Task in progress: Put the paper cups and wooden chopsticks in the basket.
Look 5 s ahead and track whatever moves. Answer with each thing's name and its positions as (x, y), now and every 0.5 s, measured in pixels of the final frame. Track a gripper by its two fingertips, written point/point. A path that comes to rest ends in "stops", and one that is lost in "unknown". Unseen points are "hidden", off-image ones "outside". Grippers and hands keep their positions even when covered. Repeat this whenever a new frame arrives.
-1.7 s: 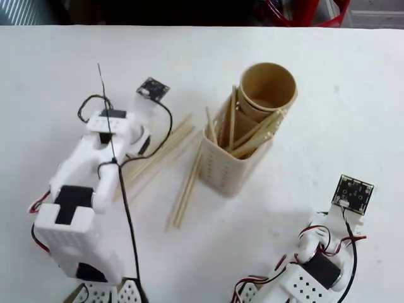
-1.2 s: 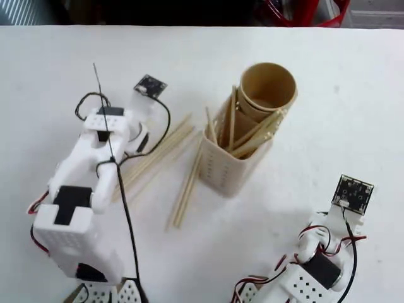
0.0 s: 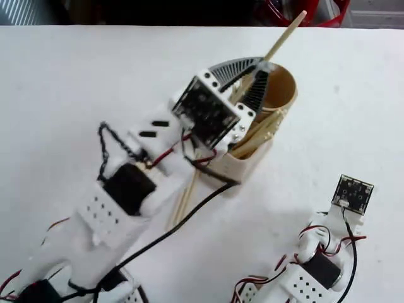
wooden chopstick: (265, 62) (255, 89) (245, 116) (237, 137) stops
wooden chopstick: hidden hidden hidden (152, 156) (151, 156) (151, 156) (150, 155) (128, 98) (206, 51) (253, 73) (230, 135)
left gripper: (260, 61)/(266, 66) (210, 78)/(220, 83) (161, 95)/(174, 99) (123, 111)/(138, 115) (134, 126)/(145, 129) (145, 140)/(152, 143) (152, 149)/(156, 151) (126, 91)/(130, 92) (207, 42)/(213, 45) (261, 51)/(269, 56) (257, 61)/(270, 69)

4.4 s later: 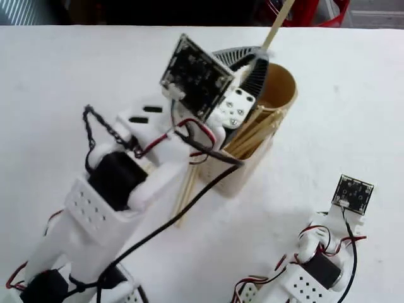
wooden chopstick: (259, 58) (231, 134) (227, 139) (223, 144) (220, 146) (220, 146) (220, 146) (220, 146) hidden hidden hidden
wooden chopstick: (153, 160) (153, 160) (153, 160) (153, 160) (152, 160) (150, 159) (145, 156) (143, 116) (202, 73) (265, 63) (251, 92)
left gripper: (260, 50)/(266, 54) (266, 53)/(280, 62) (220, 91)/(233, 100) (174, 129)/(186, 138) (147, 152)/(157, 160) (148, 153)/(154, 158) (145, 151)/(149, 154) (145, 107)/(149, 109) (202, 66)/(208, 70) (264, 60)/(270, 65) (270, 60)/(280, 68)

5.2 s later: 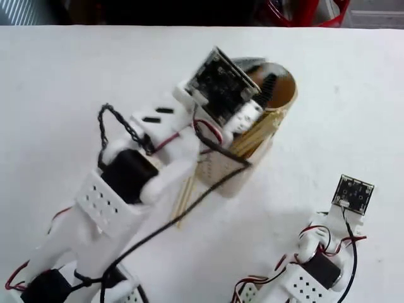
wooden chopstick: (231, 111) (225, 120) (225, 120) (225, 120) (225, 120) (225, 120) (225, 120) (225, 120) hidden hidden (225, 120)
wooden chopstick: (156, 166) (156, 166) (156, 166) (156, 166) (154, 164) (143, 156) (133, 145) (150, 60) (247, 56) (230, 123) (218, 143)
wooden chopstick: (159, 168) (159, 168) (159, 168) (159, 168) (155, 166) (143, 159) (137, 155) (137, 155) hidden hidden (137, 155)
left gripper: (264, 60)/(276, 69) (134, 94)/(149, 100) (141, 150)/(154, 158) (152, 159)/(161, 166) (154, 159)/(158, 163) (144, 150)/(148, 153) (133, 140)/(138, 142) (149, 54)/(155, 57) (260, 24)/(267, 28) (268, 28)/(282, 35) (169, 34)/(185, 42)

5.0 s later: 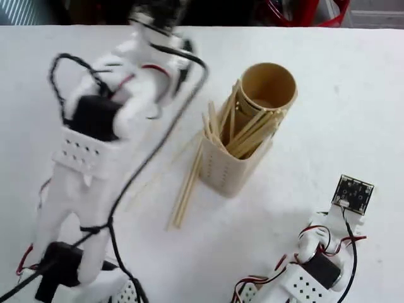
wooden chopstick: (137, 155) (137, 155) (137, 155) (136, 150) (134, 115) (197, 54) (260, 53) (272, 69) (242, 137) stops
left gripper: (169, 34)/(185, 42) (141, 111)/(155, 117) (133, 148)/(145, 153) (134, 146)/(139, 148) (133, 110)/(138, 112) (200, 40)/(207, 43) (273, 27)/(280, 32) (281, 27)/(288, 32) (216, 41)/(230, 47) (131, 124)/(144, 132) (150, 162)/(161, 170)

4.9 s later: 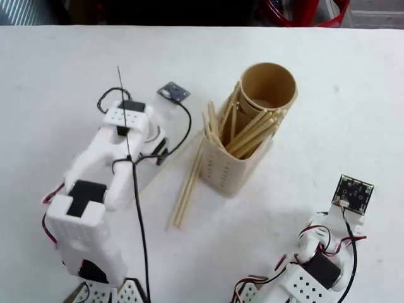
wooden chopstick: (225, 120) (225, 120) (225, 120) (225, 120) (225, 120) hidden hidden hidden hidden (226, 122) (235, 129)
wooden chopstick: (163, 171) (163, 171) (163, 171) (156, 165) (138, 150) (177, 129) (231, 108) (258, 101) (247, 118) (238, 130) (236, 129)
left gripper: (149, 161)/(161, 169) (153, 165)/(163, 172) (157, 169)/(163, 174) (153, 164)/(157, 168) (136, 148)/(141, 151) (180, 119)/(185, 123) (238, 87)/(245, 92) (262, 76)/(270, 83) (234, 97)/(246, 106) (212, 115)/(226, 126) (210, 120)/(224, 131)

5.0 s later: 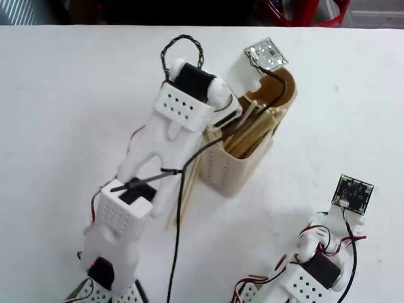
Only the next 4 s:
wooden chopstick: (239, 136) (241, 132) (242, 128) (203, 102) (165, 76) (134, 82) (125, 95) (115, 103) (110, 102)
wooden chopstick: (220, 146) (222, 140) (223, 136) (184, 114) (146, 92) (118, 99) (107, 110) (102, 121) (101, 124)
wooden chopstick: (235, 129) (239, 128) (241, 124) (201, 99) (162, 73) (132, 80) (123, 92) (113, 102) (111, 100)
wooden chopstick: (218, 143) (220, 137) (221, 133) (182, 111) (143, 88) (114, 96) (102, 107) (91, 120) (83, 124)
wooden chopstick: (244, 138) (245, 134) (246, 130) (208, 104) (169, 77) (138, 82) (128, 95) (118, 105) (114, 103)
wooden chopstick: (236, 129) (240, 129) (242, 126) (203, 100) (164, 73) (133, 79) (125, 92) (111, 103) (101, 103)
wooden chopstick: (186, 181) (184, 179) (182, 179) (176, 178) (170, 177) stops
beige plastic basket: (239, 143) (240, 137) (239, 131) (200, 105) (161, 80) (130, 91) (117, 106) (106, 112) (102, 112)
stacked brown paper cups: (265, 96) (270, 93) (271, 89) (224, 60) (178, 31) (132, 39) (118, 50) (106, 61) (98, 61)
left gripper: (210, 120)/(224, 131) (217, 120)/(223, 125) (219, 117)/(225, 122) (178, 92)/(184, 96) (136, 67)/(143, 70) (105, 78)/(112, 79) (85, 86)/(98, 87) outside outside
right gripper: (321, 215)/(328, 218) (321, 215)/(328, 218) (321, 215)/(328, 218) (321, 215)/(328, 218) (321, 215)/(328, 218) (321, 215)/(328, 218) (321, 215)/(328, 218) (320, 210)/(326, 212) (318, 200)/(325, 202)

